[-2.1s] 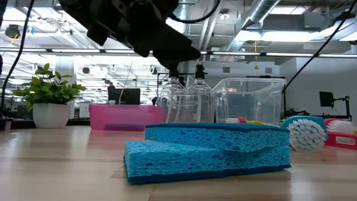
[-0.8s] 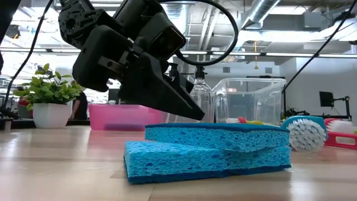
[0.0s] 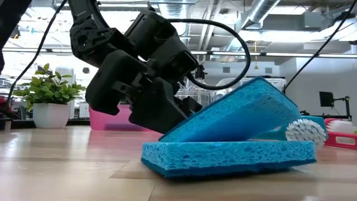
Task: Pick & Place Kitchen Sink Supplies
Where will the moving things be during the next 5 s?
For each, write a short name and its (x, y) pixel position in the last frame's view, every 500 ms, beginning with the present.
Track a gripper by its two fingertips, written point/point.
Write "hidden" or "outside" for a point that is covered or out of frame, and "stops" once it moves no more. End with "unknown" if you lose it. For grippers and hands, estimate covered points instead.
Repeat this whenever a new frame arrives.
blue sponge with dark top: (230, 116) (226, 120) (220, 128) (220, 131) (220, 131) (218, 129) (216, 128) (216, 128) (222, 127) (225, 125) (194, 81)
blue sponge with dark underside: (228, 157) (228, 159) (228, 162) (228, 162) (228, 162) (227, 162) (226, 162) (226, 162) (235, 157) stops
robot's left gripper: (204, 144)/(193, 142) (196, 117)/(196, 117) (155, 47)/(154, 46) (176, 69)/(168, 68) (175, 105)/(157, 117) (179, 107)/(162, 119) (180, 84)/(165, 92) (165, 99)/(143, 107) (176, 141)/(161, 152) (172, 136)/(171, 136) (179, 93)/(179, 94)

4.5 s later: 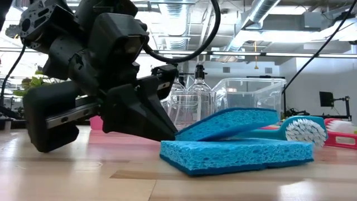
blue sponge with dark top: (225, 125) (194, 81) (162, 37) (147, 19) (133, 41) (140, 57) (138, 77) (133, 98) (127, 119) stops
robot's left gripper: (172, 136)/(171, 136) (179, 93)/(179, 94) outside (132, 24)/(132, 24) (118, 43)/(118, 43) (134, 60)/(135, 60) (134, 80)/(135, 80) (125, 87)/(129, 87) (127, 83)/(133, 83) (141, 28)/(140, 21) outside

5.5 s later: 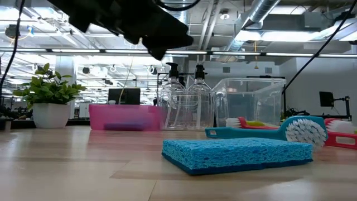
blue sponge with dark underside: (237, 156) (237, 156) (237, 156) (238, 155) (247, 153) (251, 151) (233, 133) (157, 81) (130, 71) (159, 84) (162, 71)
robot's left gripper: (189, 39)/(183, 30) (191, 94)/(182, 87) (201, 99)/(191, 92) (205, 103)/(197, 96) (216, 154)/(209, 153) (211, 155)/(206, 156) (206, 140)/(206, 140) (144, 77)/(143, 77) (131, 68)/(131, 68) (159, 83)/(159, 83) (160, 74)/(160, 74)

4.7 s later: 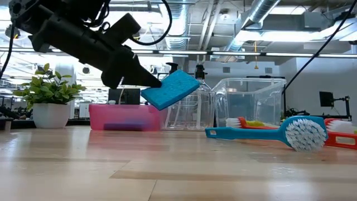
blue sponge with dark underside: (170, 89) (157, 58) (138, 34) (130, 58) (127, 81) (124, 105) (123, 119) stops
robot's left gripper: (160, 83)/(160, 83) (147, 53)/(147, 53) (129, 32)/(130, 32) (122, 54)/(123, 54) (123, 56)/(123, 56) (121, 56)/(124, 57) (120, 56)/(126, 57) (129, 56)/(134, 56) (139, 17)/(131, 11) (149, 33)/(144, 27) (149, 30)/(145, 23)

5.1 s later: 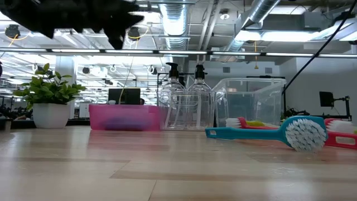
robot's left gripper: (143, 18)/(139, 9) outside (83, 4)/outside outside (75, 14)/(65, 4) (89, 13)/(80, 5) stops
robot's right gripper: outside outside outside outside outside outside outside (198, 51)/(202, 70) (211, 92)/(218, 101) (227, 143)/(236, 138) (231, 144)/(243, 141)

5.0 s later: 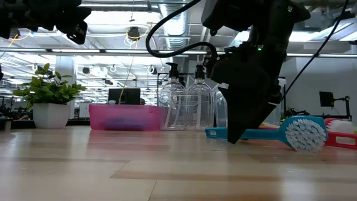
teal dish brush: (268, 133) (267, 133) (266, 132) (266, 132) (268, 102) (247, 124) (229, 138) (230, 138) (231, 138) (234, 137) (226, 136)
robot's right gripper: (231, 144)/(243, 141) (235, 144)/(242, 142) (238, 143)/(239, 143) (237, 143)/(237, 143) (237, 113)/(237, 113) (220, 25)/(220, 26) (221, 10)/(221, 11) (196, 70)/(198, 73) (200, 143)/(208, 147) (205, 156)/(210, 157) (203, 155)/(204, 156)

